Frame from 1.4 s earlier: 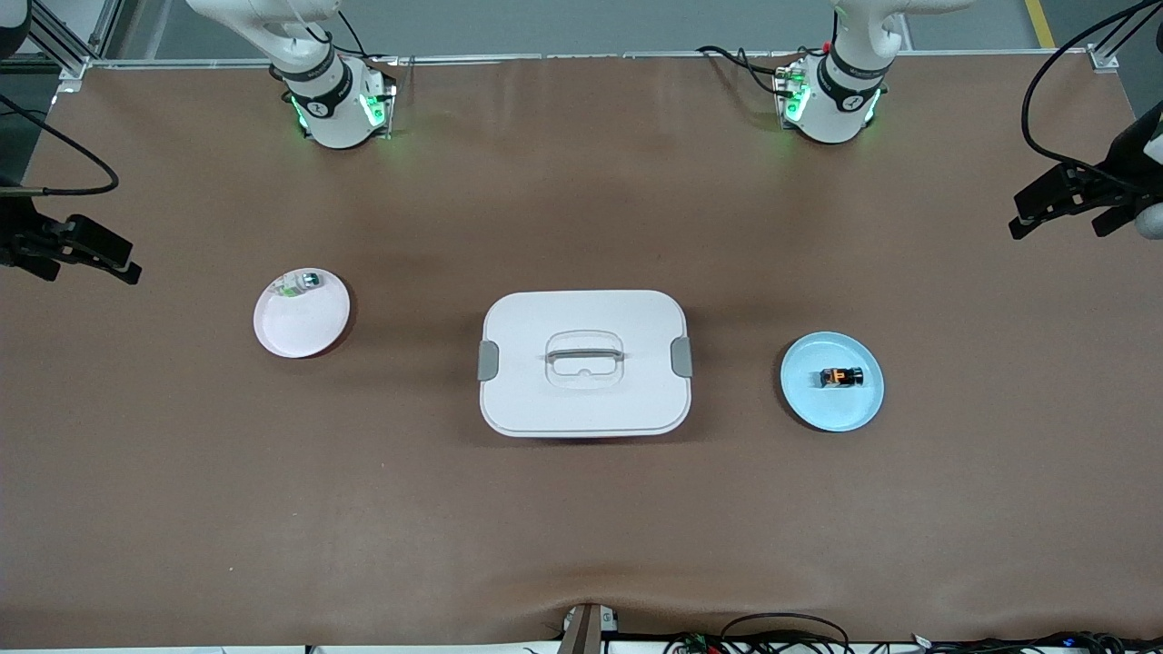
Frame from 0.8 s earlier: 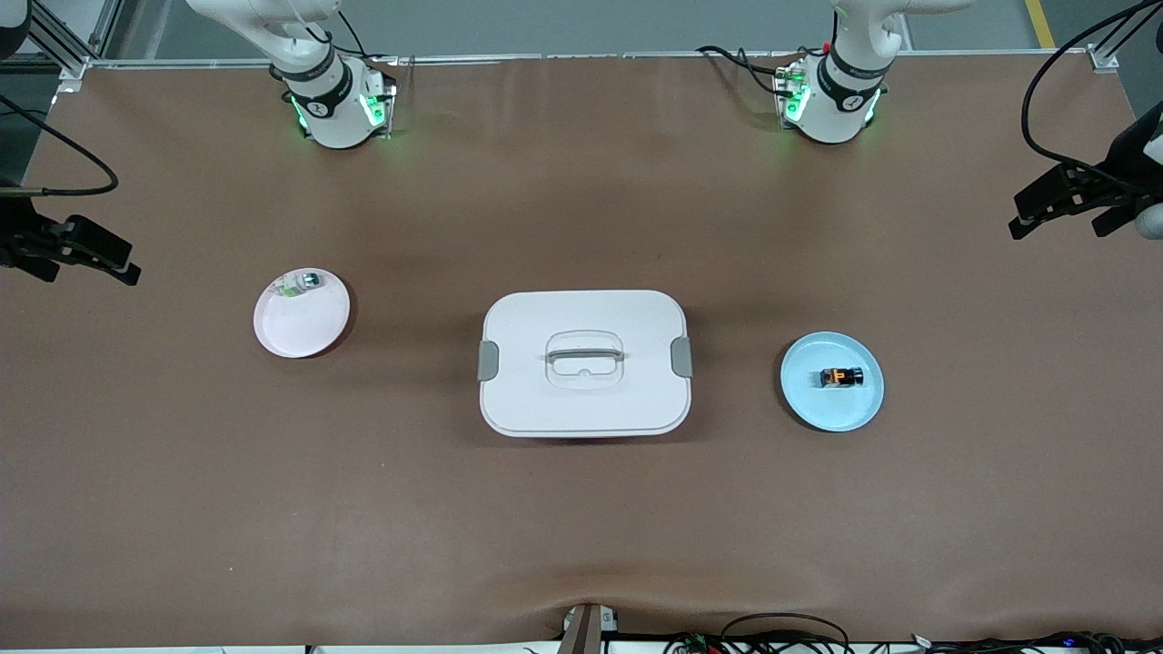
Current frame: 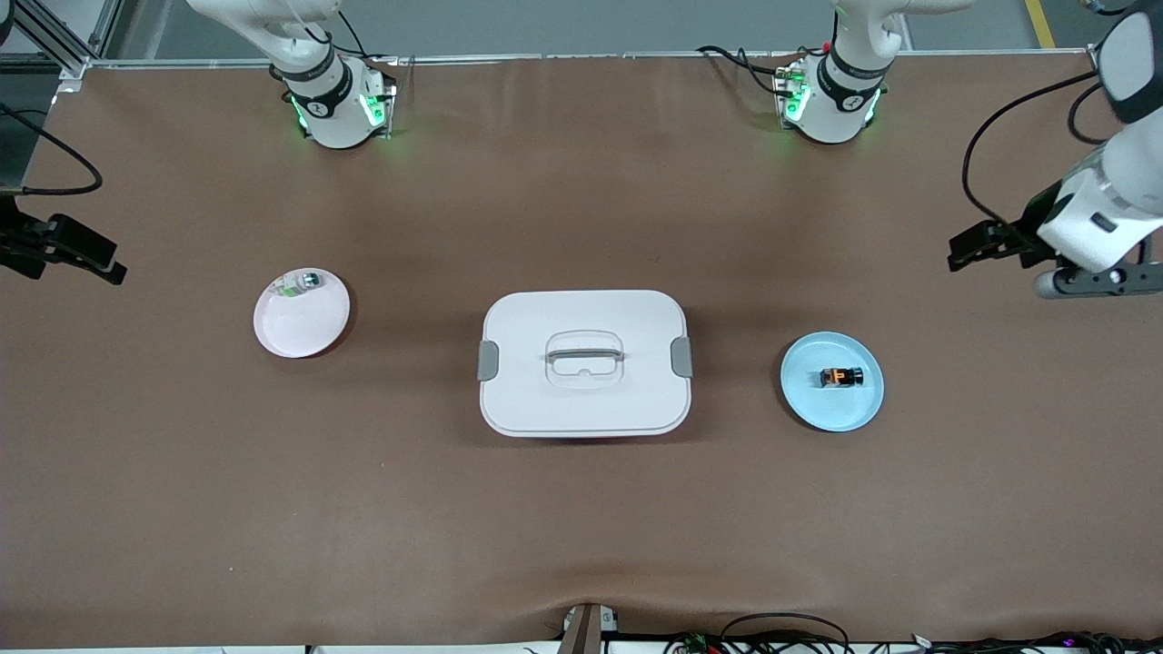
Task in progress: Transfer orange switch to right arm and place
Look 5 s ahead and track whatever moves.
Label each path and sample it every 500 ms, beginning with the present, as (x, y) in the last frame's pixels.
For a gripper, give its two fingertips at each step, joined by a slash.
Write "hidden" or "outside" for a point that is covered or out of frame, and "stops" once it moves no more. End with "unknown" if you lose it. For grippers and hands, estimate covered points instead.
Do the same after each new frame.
robot's left gripper: (955, 264)/(1021, 261) (912, 292)/(972, 291) (890, 319)/(949, 320) (855, 359)/(910, 358) (835, 375)/(887, 375) (830, 383)/(881, 383) (823, 381)/(873, 379) (815, 379)/(864, 376) stops
robot's right gripper: (45, 272)/(120, 277) (64, 273)/(140, 275) stops

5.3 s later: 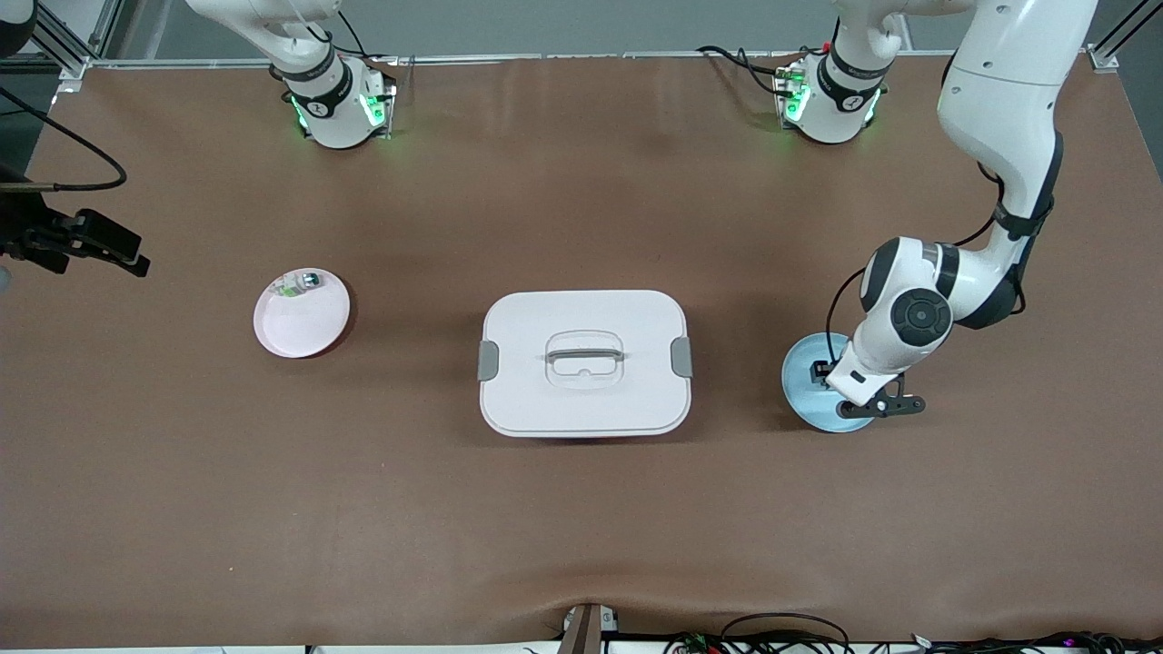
orange and black switch: hidden hidden (830, 296) (782, 275) (717, 265) (644, 259) (576, 249) (554, 252) stops
robot's left gripper: (827, 380)/(863, 377) (836, 356)/(874, 348) (825, 298)/(861, 283) (764, 273)/(793, 243) (709, 270)/(725, 224) (627, 278)/(632, 226) (567, 270)/(567, 217) (542, 272)/(540, 220) stops
robot's right gripper: (69, 267)/(144, 269) (69, 267)/(144, 270) (69, 267)/(144, 270) (67, 267)/(142, 270) (60, 274)/(136, 278) (52, 268)/(130, 270) (199, 272)/(262, 257) (346, 261)/(403, 242) (404, 252)/(456, 237) (470, 231)/(526, 216) (514, 234)/(573, 218)

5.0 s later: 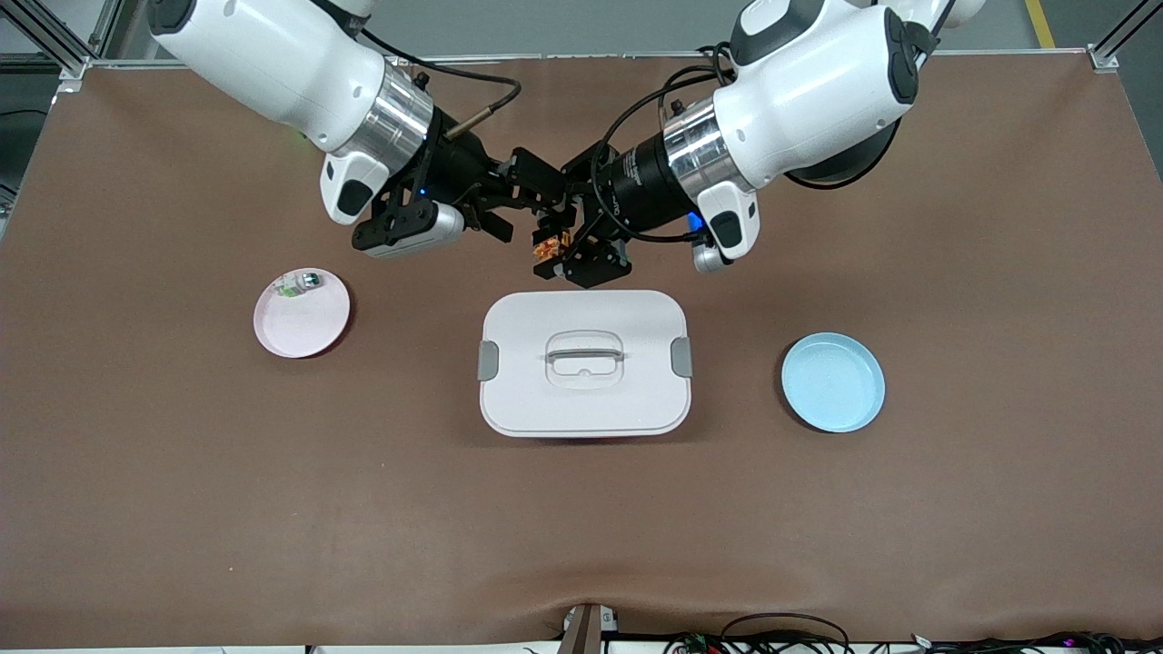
orange and black switch: (547, 247) (547, 247) (546, 250) (546, 253) (545, 256) (505, 280) (435, 301) (358, 316) (315, 318) (311, 312) (301, 309)
robot's left gripper: (539, 271)/(537, 218) (538, 271)/(536, 218) (535, 269)/(534, 216) (536, 270)/(535, 217) (544, 279)/(541, 209) (565, 288)/(574, 227) (629, 283)/(658, 245) (751, 267)/(799, 248) (887, 269)/(943, 263) (1003, 264)/(1071, 259) (1036, 267)/(1109, 263)
robot's right gripper: (514, 234)/(573, 219) (513, 234)/(571, 223) (541, 229)/(568, 223) (542, 230)/(568, 224) (542, 238)/(568, 233) (489, 268)/(517, 252) (405, 303)/(428, 283) (323, 319)/(341, 296) (288, 323)/(302, 301) (293, 323)/(304, 302) (276, 320)/(284, 300)

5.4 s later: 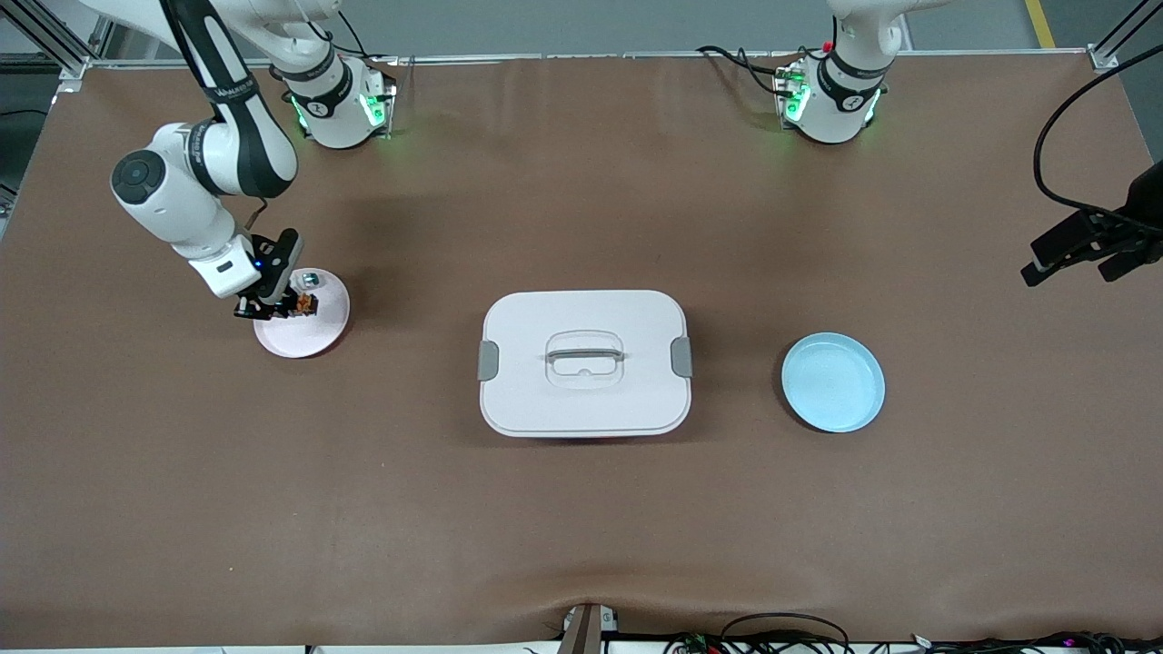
robot's left gripper: (1029, 279)/(1101, 274) (1002, 301)/(1079, 299) (1022, 286)/(1100, 281) (1012, 248)/(1088, 244) stops
robot's right gripper: (280, 315)/(288, 297) (290, 317)/(298, 299) (298, 324)/(306, 307) (296, 331)/(309, 303) (304, 336)/(323, 296) (276, 326)/(298, 281) (221, 318)/(264, 276) (175, 318)/(235, 294) (92, 307)/(163, 300) (34, 307)/(115, 302) (27, 296)/(107, 293)

